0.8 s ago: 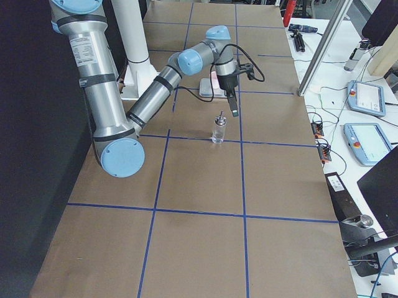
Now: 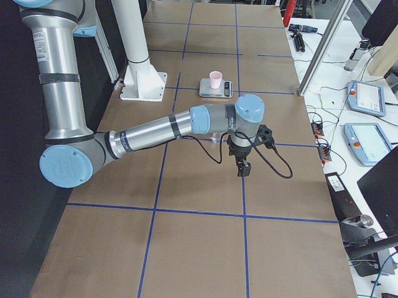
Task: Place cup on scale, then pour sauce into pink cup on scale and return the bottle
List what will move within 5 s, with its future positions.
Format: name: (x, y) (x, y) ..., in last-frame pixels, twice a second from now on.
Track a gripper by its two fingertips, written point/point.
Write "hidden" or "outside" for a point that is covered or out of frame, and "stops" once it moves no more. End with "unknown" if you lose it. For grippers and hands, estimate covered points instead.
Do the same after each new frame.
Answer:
robot's right gripper: (232, 155)/(240, 174) (229, 177)/(239, 197) (225, 197)/(233, 218) (224, 200)/(230, 221) (224, 199)/(229, 220) (227, 193)/(231, 215) (227, 188)/(231, 209) stops

